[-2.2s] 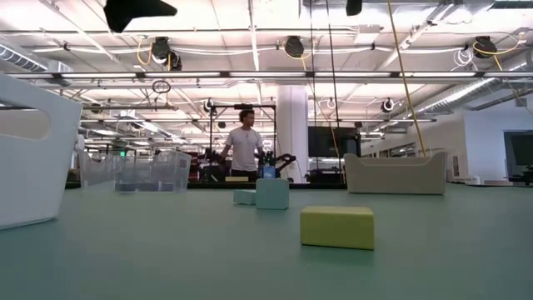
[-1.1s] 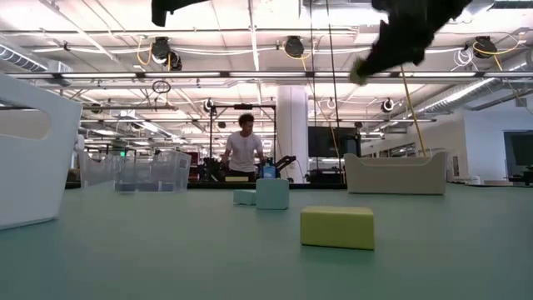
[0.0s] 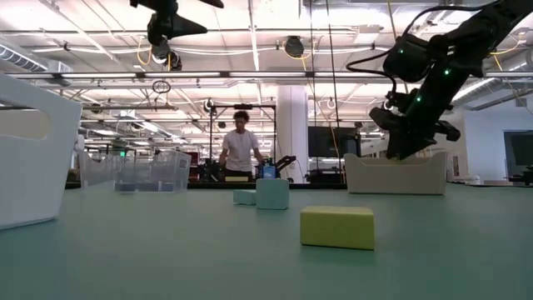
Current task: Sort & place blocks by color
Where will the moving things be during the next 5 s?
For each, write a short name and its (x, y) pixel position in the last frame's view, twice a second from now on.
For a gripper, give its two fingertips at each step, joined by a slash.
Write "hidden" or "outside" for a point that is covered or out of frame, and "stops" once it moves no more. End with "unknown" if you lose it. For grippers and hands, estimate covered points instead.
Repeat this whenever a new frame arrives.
flat teal block: (246, 197) (246, 197) (246, 197) (246, 197) (246, 197) (248, 197) (264, 156) hidden hidden hidden hidden
teal cube: (272, 193) (272, 193) (272, 193) (272, 193) (272, 193) (284, 194) stops
robot's left gripper: (208, 30)/(223, 6) (212, 45)/(226, 20) (233, 93)/(249, 72) (228, 155)/(246, 148) (237, 179)/(257, 177) (246, 196)/(269, 202) (250, 191)/(261, 191) outside outside outside outside
robot's right gripper: (390, 157)/(398, 158) (359, 133)/(375, 140) (336, 82)/(346, 99) (334, 68)/(343, 89) (336, 65)/(344, 86) (338, 71)/(346, 91) (339, 74)/(348, 94) (340, 76)/(349, 96) (340, 75)/(349, 97) (341, 69)/(348, 94) (342, 66)/(348, 92)

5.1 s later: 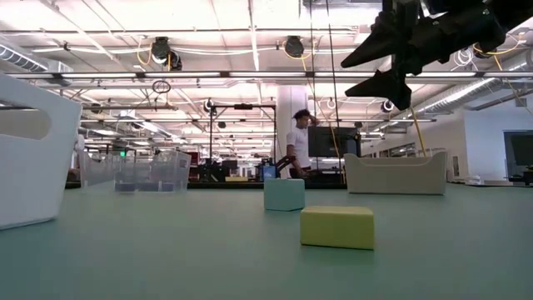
teal cube: (284, 194) (284, 194) (284, 194) (284, 194) (285, 193) (267, 137) hidden hidden hidden hidden (284, 5)
white plastic bin: (35, 151) (35, 151) (35, 151) (35, 151) (35, 151) (35, 151) (38, 151) (44, 150) (50, 150) stops
robot's left gripper: outside outside outside outside outside outside outside (90, 103)/(101, 64) (174, 42)/outside (256, 19)/outside (283, 22)/outside
robot's right gripper: (343, 65)/(348, 91) (341, 77)/(344, 106) (302, 110)/(309, 130) (284, 160)/(300, 173) (275, 200)/(295, 207) (266, 173)/(276, 180) outside outside outside outside (281, 8)/(283, 14)

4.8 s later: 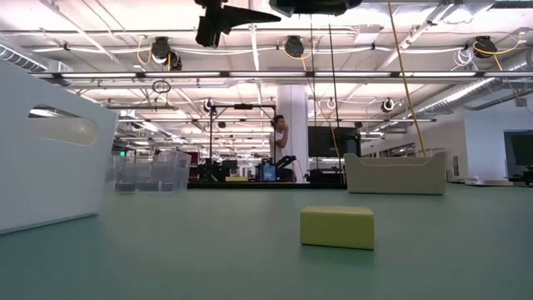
robot's left gripper: (279, 16)/outside (285, 13)/outside outside outside outside (133, 15)/outside outside outside outside outside outside
robot's right gripper: (280, 4)/(282, 10) (282, 9)/(283, 15) (304, 40)/(311, 63) (313, 57)/(328, 95) outside/(306, 30) outside outside/(299, 36) (342, 79)/(318, 135) (361, 205)/(311, 214) (346, 247)/(312, 231) (306, 196)/(295, 194)

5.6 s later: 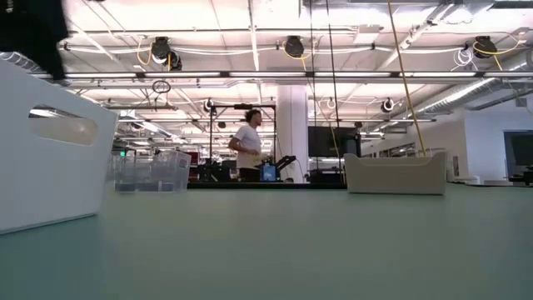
yellow-green rectangular block: hidden hidden (339, 64) (381, 125) hidden hidden hidden hidden hidden hidden hidden
robot's left gripper: (59, 80)/(62, 42) (172, 58)/(187, 32) (206, 68)/(225, 49) (214, 69)/(234, 52) (222, 58)/(240, 42) (202, 54)/(219, 39) (139, 53)/(153, 41) (113, 45)/(123, 29) (148, 79)/(153, 56) (151, 93)/(152, 70) (149, 104)/(151, 82)
robot's right gripper: outside outside (339, 75)/(346, 76) (381, 139)/(389, 140) (383, 146)/(398, 145) (382, 124)/(398, 124) (382, 110)/(399, 113) (384, 112)/(401, 115) (382, 110)/(399, 113) (371, 104)/(387, 110) (354, 95)/(361, 110)

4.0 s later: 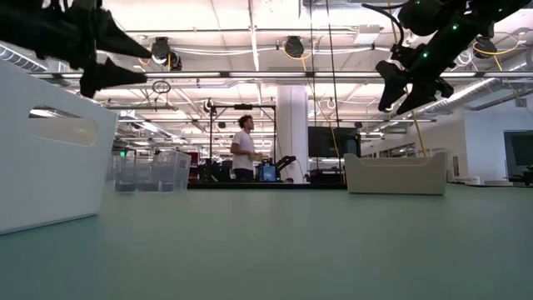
robot's left gripper: (148, 79)/(153, 56) (151, 93)/(152, 70) (149, 104)/(151, 82) (148, 109)/(150, 89) stops
robot's right gripper: (382, 110)/(399, 113) (371, 104)/(387, 110) (354, 95)/(361, 110) (362, 107)/(366, 123) (366, 114)/(370, 131) (366, 107)/(369, 128) (374, 54)/(371, 79) (404, 12)/(393, 36) (412, 23)/(401, 46) (419, 16)/(408, 38) (419, 16)/(408, 39)

